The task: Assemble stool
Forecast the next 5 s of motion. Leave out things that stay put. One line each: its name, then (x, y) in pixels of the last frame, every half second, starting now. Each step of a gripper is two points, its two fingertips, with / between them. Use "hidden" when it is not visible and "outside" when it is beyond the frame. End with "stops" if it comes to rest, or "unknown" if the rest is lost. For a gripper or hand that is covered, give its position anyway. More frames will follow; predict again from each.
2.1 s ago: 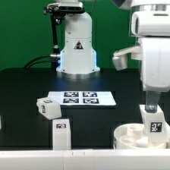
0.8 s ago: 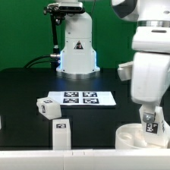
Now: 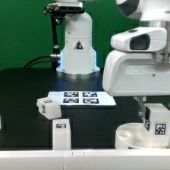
white round stool seat: (142, 139) (142, 139) (142, 139) (141, 137) (139, 133) (139, 133) (138, 138) stops
white stool leg: (158, 126) (158, 127) (159, 126) (163, 126) (163, 127) (162, 127) (159, 125) stops
gripper: (148, 118)/(166, 117) (151, 117)/(168, 120) (159, 115)/outside outside outside outside outside outside (161, 100)/outside (154, 104)/outside (157, 107)/outside

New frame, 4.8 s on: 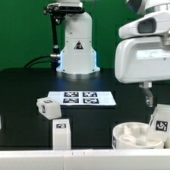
white round stool seat: (138, 138) (138, 138) (138, 138) (137, 137) (135, 136) (139, 136) (140, 138) (141, 139) stops
white stool leg: (159, 125) (159, 125) (159, 125) (158, 125) (156, 126) (152, 127) (143, 127) (130, 126) (125, 126) (124, 125) (123, 124)
gripper: (157, 106)/outside (157, 108)/outside (163, 121)/(164, 113) (160, 123)/(163, 118) (148, 124)/(159, 121) (142, 123)/(159, 123) (132, 122)/(150, 125) (127, 122)/(141, 128) (123, 119)/(127, 125) (122, 116)/(129, 127) (117, 105)/(126, 114)

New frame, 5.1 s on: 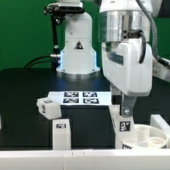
gripper: (117, 105)/(126, 114) (90, 102)/(92, 109) (82, 102)/(91, 109) (79, 103)/(80, 109) (75, 106)/(86, 112) (78, 108)/(93, 114) (83, 110)/(94, 117) (75, 110)/(88, 115) (66, 112)/(91, 117) (53, 115)/(86, 118) (54, 123)/(86, 123)

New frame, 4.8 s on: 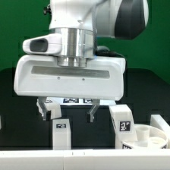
white round stool seat: (142, 140) (142, 140) (142, 140) (141, 139) (141, 139) (141, 139) (139, 137) stops
white stool leg: (62, 135) (62, 135) (62, 135) (62, 135) (62, 135) (62, 135) (62, 135) (62, 135) (62, 135) (62, 135) (53, 129)
gripper: (50, 120)/(84, 122) (52, 123)/(84, 123) (59, 122)/(93, 121) (52, 114)/(85, 114) (45, 110)/(79, 112) (41, 102)/(73, 107) (42, 102)/(74, 107) (35, 106)/(67, 113) (44, 120)/(74, 128) (45, 126)/(73, 133) (46, 121)/(61, 125)

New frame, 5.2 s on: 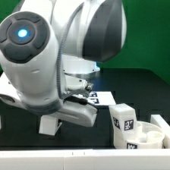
white stool leg: (51, 123) (50, 121) (50, 120) (51, 120) (52, 119) (56, 107) (70, 89) (92, 72) (114, 76) (137, 79) (150, 89)
gripper: (46, 115)/(59, 119) (46, 111)/(59, 115) (30, 106)/(55, 114) (31, 109)/(55, 119) (33, 113)/(53, 121) (39, 107)/(54, 113) (48, 100)/(63, 105) (84, 62)/(101, 65) (112, 65)/(131, 67) (135, 69)/(154, 71) (139, 76)/(157, 79)

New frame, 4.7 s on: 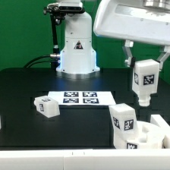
white round stool seat: (139, 137) (139, 137) (139, 137) (139, 137) (139, 137) (137, 137) (133, 136) (132, 136) (132, 136) (134, 135) (138, 136)
white stool leg: (124, 123) (124, 123) (124, 123) (124, 123) (125, 123) (121, 122) (116, 120) (114, 120) (114, 120) (117, 119) (121, 120)
white stool leg: (146, 81) (152, 95) (158, 105) (161, 110) (160, 112) (158, 113) (154, 113) (151, 113) (149, 113) (154, 119) (158, 121)
gripper: (134, 67)/(153, 70) (140, 79)/(157, 81) (151, 93)/(166, 95) (154, 97)/(168, 99) (154, 99)/(168, 101) (151, 99)/(166, 101) (147, 99)/(162, 102) (144, 99)/(160, 102) (141, 100)/(157, 102) (146, 105)/(161, 107) (153, 107)/(168, 108)

